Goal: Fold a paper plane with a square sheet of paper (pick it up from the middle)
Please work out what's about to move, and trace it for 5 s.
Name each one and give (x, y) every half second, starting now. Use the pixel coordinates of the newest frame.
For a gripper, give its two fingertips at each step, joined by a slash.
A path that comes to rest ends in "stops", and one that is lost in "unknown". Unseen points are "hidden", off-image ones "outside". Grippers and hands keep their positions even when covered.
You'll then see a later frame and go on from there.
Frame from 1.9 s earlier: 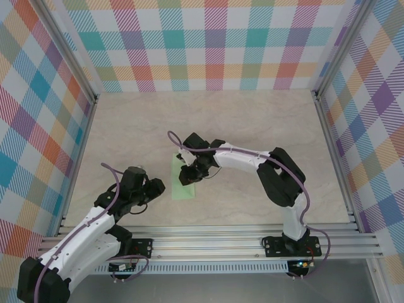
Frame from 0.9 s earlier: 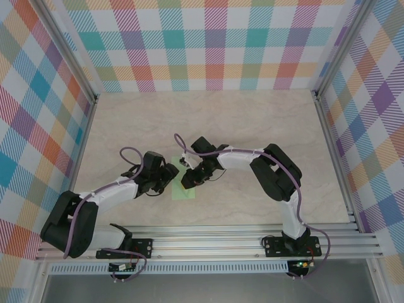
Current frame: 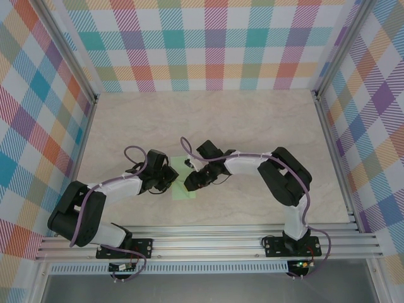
robot's left gripper: (174, 178)/(176, 176) (174, 179)/(175, 177) (171, 180)/(174, 177) (165, 179)/(169, 174) (165, 180)/(170, 176) (169, 182)/(174, 179) (170, 183)/(174, 180) (173, 183)/(177, 180) (174, 183)/(177, 181) (174, 180)/(178, 177) (175, 180)/(178, 177)
robot's right gripper: (185, 190)/(189, 188) (186, 187)/(188, 186) (186, 186)/(186, 186) (187, 183)/(187, 183) (190, 182)/(190, 182) (189, 182)/(190, 182) (190, 183)/(191, 182) (190, 183)/(192, 182) (191, 182)/(192, 182) (191, 184)/(193, 183) (191, 180)/(192, 180)

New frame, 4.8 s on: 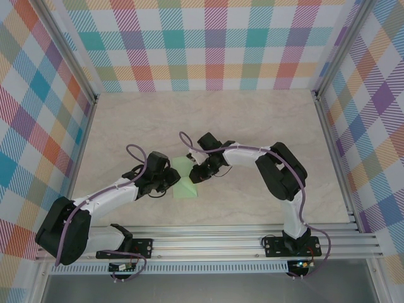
robot's left gripper: (174, 180)/(178, 177) (175, 180)/(178, 178) (175, 180)/(178, 178) (175, 181)/(178, 178) (178, 179)/(179, 178) (185, 176)/(185, 176) stops
robot's right gripper: (191, 182)/(192, 181) (191, 181)/(193, 181) (192, 183)/(193, 183) (193, 183)/(194, 183) (193, 183)/(194, 183) (193, 183)/(194, 183) (193, 183)/(194, 183) (193, 183)/(194, 183) (193, 178)/(197, 177) (188, 190)/(190, 190) (189, 192)/(192, 192)

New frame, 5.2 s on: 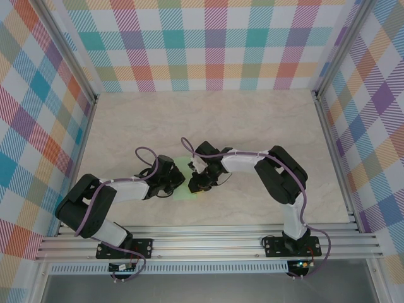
robot's right gripper: (191, 193)/(193, 193) (193, 195)/(195, 195) (196, 192)/(196, 192) (190, 193)/(190, 193) (192, 195)/(193, 195) (194, 198)/(195, 198) (199, 201)/(200, 201) (190, 190)/(191, 190) (194, 194)/(195, 194) stops

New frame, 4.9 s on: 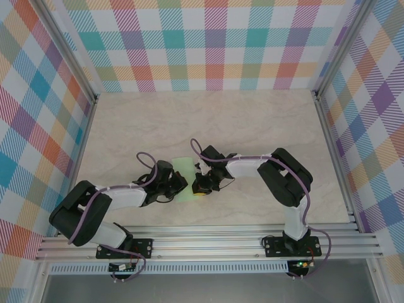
robot's left gripper: (187, 184)/(187, 184) (190, 184)/(190, 184) (190, 186)/(190, 185) (183, 183)/(183, 183) (174, 180)/(174, 180) (166, 177)/(166, 177) (182, 181)/(182, 181) (185, 182)/(185, 182) (183, 182)/(184, 182) stops

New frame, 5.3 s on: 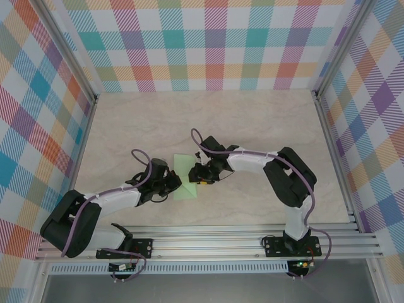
light green paper: (186, 177) (186, 177) (185, 177) (185, 177) (189, 174) (205, 163) hidden (201, 175) stops
robot's left gripper: (180, 182)/(180, 182) (180, 184)/(180, 184) (180, 184)/(180, 184) (180, 184)/(180, 184) (177, 181)/(177, 181) (164, 179)/(164, 179) (154, 182)/(154, 182) (156, 183)/(157, 183) (189, 174)/(189, 174) (192, 176)/(192, 176) (192, 177)/(193, 177)
robot's right gripper: (190, 182)/(197, 183) (191, 185)/(198, 186) (190, 184)/(197, 185) (190, 184)/(195, 185) (194, 184)/(194, 184) (226, 164)/(227, 164) (213, 181)/(215, 180) (192, 189)/(200, 187) (216, 172)/(228, 174) (210, 172)/(220, 174) (207, 172)/(217, 174)

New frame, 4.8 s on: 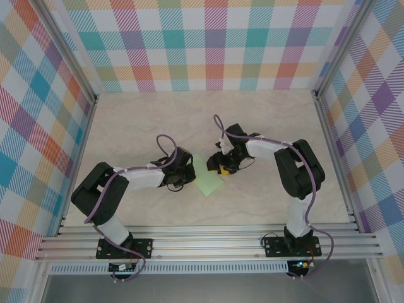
robot's left gripper: (193, 177)/(193, 177) (192, 177)/(192, 177) (192, 177)/(193, 177) (192, 177)/(192, 177) (192, 178)/(192, 178) (192, 178)/(192, 178) (192, 177)/(192, 177) (191, 178)/(196, 177) (200, 190)/(215, 196) (202, 187)/(217, 196) (202, 187)/(208, 190)
robot's right gripper: (208, 171)/(218, 173) (206, 171)/(214, 174) (203, 168)/(211, 170) (203, 167)/(209, 169) (207, 173)/(214, 175) (206, 170)/(210, 171) stops

